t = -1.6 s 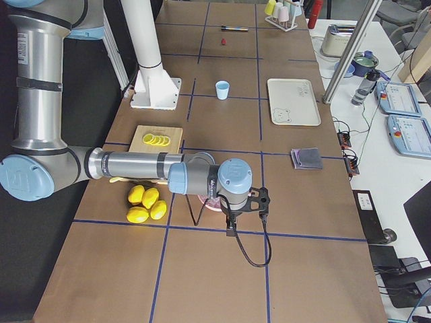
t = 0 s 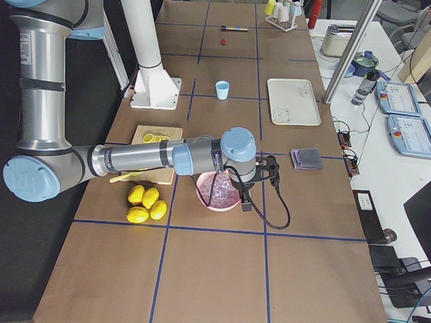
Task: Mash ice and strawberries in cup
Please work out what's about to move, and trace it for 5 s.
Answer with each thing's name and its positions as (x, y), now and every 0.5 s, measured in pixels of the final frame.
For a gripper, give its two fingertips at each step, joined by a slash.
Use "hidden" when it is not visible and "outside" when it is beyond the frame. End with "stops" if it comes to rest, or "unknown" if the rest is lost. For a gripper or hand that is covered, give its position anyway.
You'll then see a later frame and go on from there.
clear ice cube: (228, 186) (228, 186) (228, 186) (228, 186) (228, 186) (228, 186) (228, 186) (228, 186) (228, 186) (228, 186) (230, 171)
robot's right gripper: (244, 181)/(247, 205) (240, 171)/(249, 190) (232, 167)/(243, 184) (228, 171)/(238, 184) (224, 175)/(234, 186) (223, 179)/(231, 189) (222, 181)/(229, 190) (221, 180)/(228, 190) (220, 181)/(227, 190) (222, 184)/(225, 188) (223, 178)/(225, 182)

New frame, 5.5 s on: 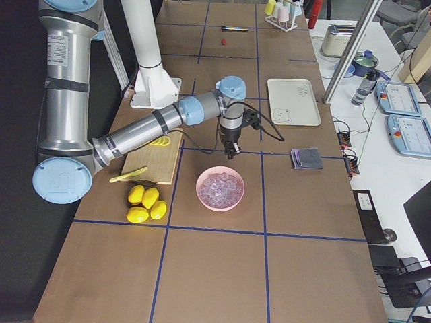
clear ice cube: (232, 155) (229, 118) (225, 82) (218, 76) (218, 78) (218, 81) hidden hidden hidden hidden hidden
robot's right gripper: (230, 148)/(233, 151) (237, 106)/(238, 110) (222, 77)/(222, 80) (216, 74)/(215, 77) (217, 78)/(217, 80) (218, 80)/(217, 82) (218, 77)/(217, 83) (219, 74)/(218, 84) (226, 72)/(224, 84) (235, 90)/(230, 103) (236, 116)/(230, 129)

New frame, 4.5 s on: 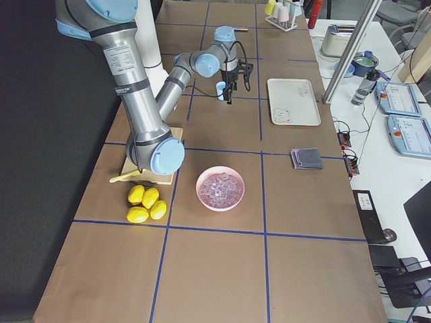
robot's right gripper: (235, 91)/(230, 103) (236, 116)/(230, 130) (226, 142)/(219, 158) (220, 162)/(213, 179) (219, 169)/(212, 184) (217, 175)/(211, 188) (219, 178)/(213, 191) (219, 180)/(213, 192) stops

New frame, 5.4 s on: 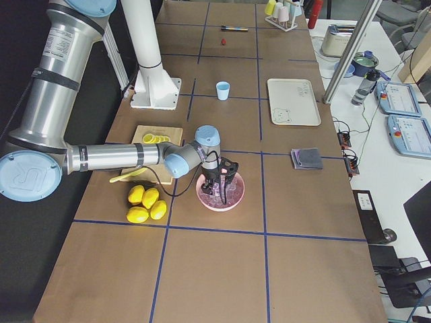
clear ice cube: (209, 192) (211, 179) (212, 167) (214, 155) (218, 128) (221, 99) (223, 81) (223, 81) (222, 80) hidden hidden
robot's right gripper: (217, 182)/(211, 194) (216, 186)/(213, 191) (216, 180)/(213, 184) (219, 153)/(217, 158) (229, 109)/(228, 114) (224, 83)/(224, 86) (225, 77)/(225, 80) (223, 78)/(223, 81) (221, 80)/(221, 82) (221, 77)/(221, 84) (229, 74)/(229, 85)

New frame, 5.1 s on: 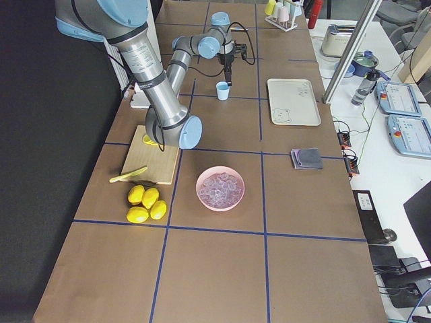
robot's right gripper: (230, 75)/(230, 86) (233, 90)/(235, 102) (230, 121)/(234, 136) (222, 158)/(226, 175) (220, 174)/(223, 191) (217, 182)/(220, 198) (215, 184)/(218, 197) (216, 186)/(220, 199) (216, 189)/(219, 200) (215, 189)/(218, 199) (216, 189)/(217, 193)

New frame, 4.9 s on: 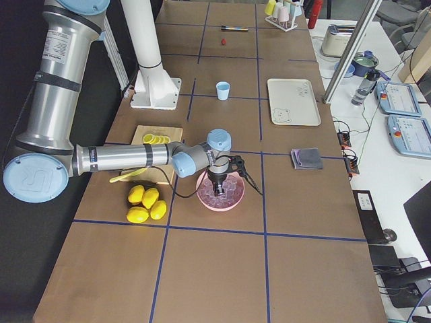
clear ice cube: (220, 194) (222, 171) (234, 146) (232, 124) (225, 104) (218, 83) (219, 82) (220, 83) hidden hidden hidden
robot's left gripper: outside outside outside outside outside/(234, 1) outside/(234, 1) outside/(234, 2) outside/(234, 2) outside/(234, 2) outside/(234, 4) (237, 8)/(236, 13)
robot's right gripper: (216, 190)/(217, 194) (217, 170)/(219, 175) (233, 135)/(235, 139) (225, 98)/(226, 101) (215, 81)/(216, 84) (218, 80)/(218, 83) (219, 83)/(219, 85) (220, 82)/(220, 84) (220, 79)/(221, 85) (224, 73)/(225, 84) (235, 80)/(238, 92)

